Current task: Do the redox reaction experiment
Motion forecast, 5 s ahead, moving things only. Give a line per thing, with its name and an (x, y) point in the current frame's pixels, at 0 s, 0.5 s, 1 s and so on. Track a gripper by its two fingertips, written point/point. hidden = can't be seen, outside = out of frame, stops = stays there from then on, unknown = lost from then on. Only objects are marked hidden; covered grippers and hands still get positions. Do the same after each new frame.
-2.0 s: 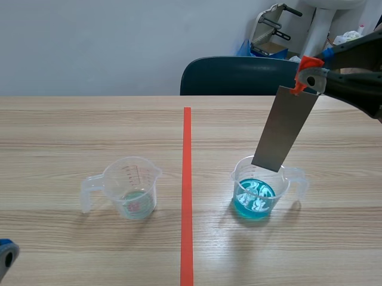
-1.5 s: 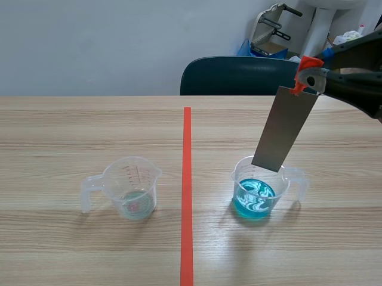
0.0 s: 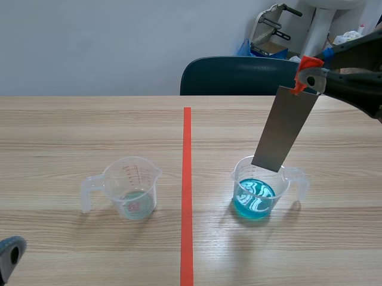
robot's left gripper: outside/(10, 237) outside/(10, 237) outside/(10, 237) outside/(10, 237) outside/(11, 242) stops

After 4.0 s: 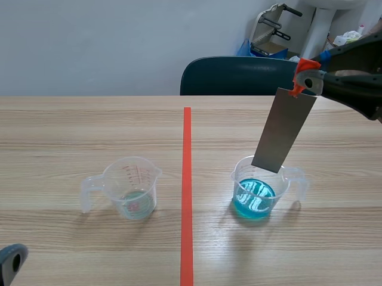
metal strip with red tape tab: (285, 123) (285, 123) (283, 123) (270, 121) (258, 120) (238, 118) (176, 113) (129, 111) (114, 114) (105, 116) (107, 117)
robot's right gripper: (306, 71)/(306, 69) (306, 71)/(306, 69) (306, 71)/(306, 69) (306, 71)/(306, 69) (295, 76)/(295, 75) (253, 61)/(253, 60) (173, 48)/(174, 47) (102, 58)/(103, 57) (78, 58)/(78, 56) (75, 56)/(75, 54) (78, 59)/(79, 57)

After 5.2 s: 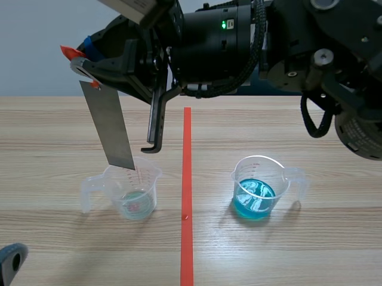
metal strip with red tape tab: (107, 118) (107, 118) (107, 118) (107, 118) (107, 118) (107, 118) (107, 118) (117, 127) (124, 152) (126, 165) (127, 175)
robot's right gripper: (78, 59)/(79, 57) (78, 59)/(79, 57) (78, 59)/(79, 57) (78, 59)/(79, 57) (78, 59)/(79, 57) (78, 59)/(79, 57) (78, 59)/(79, 57) (90, 69)/(91, 68) (101, 113)/(101, 112) (104, 137)/(104, 136) (103, 138)/(104, 137)

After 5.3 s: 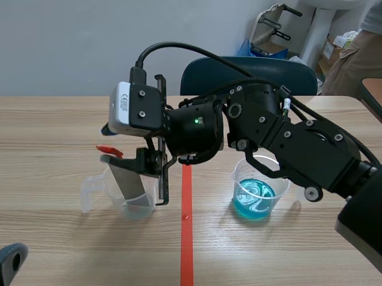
metal strip with red tape tab: (128, 181) (129, 198) stops
robot's left gripper: outside/(12, 243) outside/(12, 243) outside/(12, 243) outside/(12, 243) outside/(12, 243) outside/(12, 243) outside/(12, 243) outside/(12, 243) outside/(12, 243) outside/(14, 250) outside/(43, 185)
robot's right gripper: (104, 155)/(106, 128) (88, 181)/(93, 109) (88, 181)/(93, 109) (88, 181)/(93, 109) (89, 181)/(94, 110) (90, 181)/(94, 111) (90, 181)/(94, 111) (90, 181)/(95, 111) (89, 193)/(90, 121) (103, 201)/(109, 126) (197, 119)/(227, 75)

